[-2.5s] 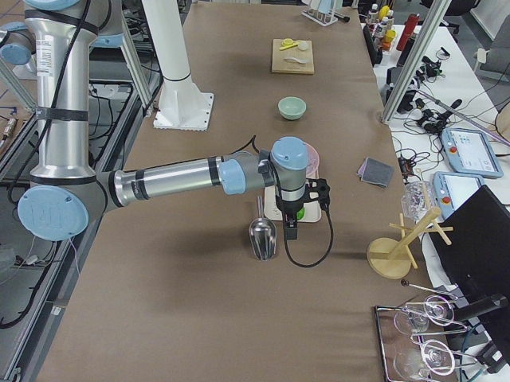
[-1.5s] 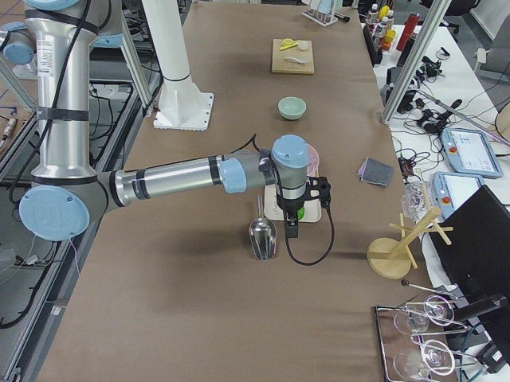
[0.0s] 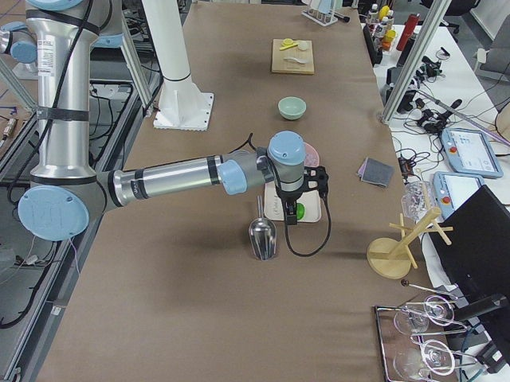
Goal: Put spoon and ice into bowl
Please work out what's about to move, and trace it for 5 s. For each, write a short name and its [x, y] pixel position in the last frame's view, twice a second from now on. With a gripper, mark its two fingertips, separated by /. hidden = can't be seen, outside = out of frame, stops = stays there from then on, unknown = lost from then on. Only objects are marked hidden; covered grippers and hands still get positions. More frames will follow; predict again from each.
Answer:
white spoon: [296, 60] [296, 60] [296, 60] [296, 60] [296, 60] [296, 60] [295, 61] [295, 63] [294, 67] [288, 80] [282, 93]
right gripper: [292, 225]/[292, 222] [292, 205]/[292, 202] [292, 185]/[292, 182] [292, 172]/[292, 170] [293, 171]/[293, 169] [293, 171]/[293, 168] [293, 170]/[293, 167] [293, 169]/[293, 166] [294, 167]/[294, 165] [296, 164]/[296, 162] [299, 161]/[299, 158]
left gripper: outside outside outside [291, 53]/[291, 50] [292, 56]/[292, 53] [292, 60]/[292, 57] [293, 62]/[293, 59] [293, 65]/[293, 62] [292, 69]/[292, 66] [287, 81]/[287, 78] [281, 93]/[281, 90]

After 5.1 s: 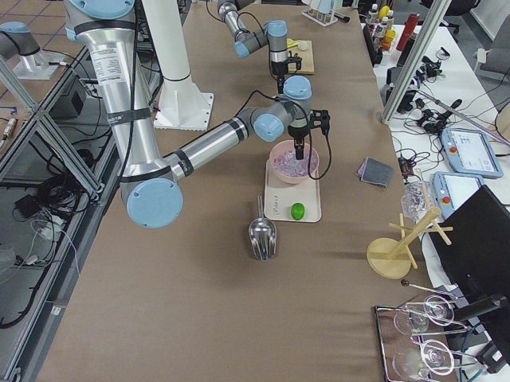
clear ice cube: [296, 165] [296, 165] [296, 165] [296, 165] [296, 165] [296, 165] [296, 165] [297, 163] [300, 159] [302, 155] [299, 136]
right gripper: [300, 160]/[300, 158] [298, 159]/[298, 157] [296, 158]/[297, 156] [296, 160]/[297, 158] [296, 164]/[299, 161] [296, 165]/[298, 162] [295, 165]/[297, 163] [296, 163]/[299, 161] [299, 160]/[301, 157] [301, 156]/[304, 154] [298, 137]/[300, 134]
left gripper: [280, 95]/[280, 92] [283, 89]/[283, 86] [286, 82]/[286, 80] [287, 82]/[287, 80] [288, 84]/[288, 82] [288, 84]/[288, 82] [288, 84]/[288, 82] [289, 82]/[289, 79] [289, 78]/[289, 75] [289, 74]/[289, 71] [292, 62]/[292, 59]

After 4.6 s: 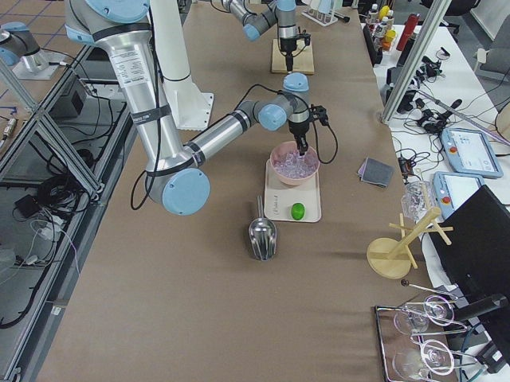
clear ice cube: [303, 154] [297, 128] [293, 109] [294, 110] hidden hidden hidden [294, 111] stops
right gripper: [302, 155]/[304, 153] [296, 129]/[298, 127] [292, 109]/[294, 107] [292, 108]/[295, 106] [298, 119]/[300, 117] [303, 152]/[305, 150] [299, 202]/[300, 199] [295, 251]/[296, 248] [275, 276]/[275, 273] stops
left gripper: [289, 72]/[289, 70] [293, 57]/[293, 55] [296, 46]/[296, 43] [296, 44]/[296, 42] [296, 43]/[296, 41] [295, 39]/[295, 37] [290, 31]/[290, 29] [285, 23]/[285, 20] [280, 15]/[280, 12] [280, 12]/[280, 10] [280, 10]/[280, 8]

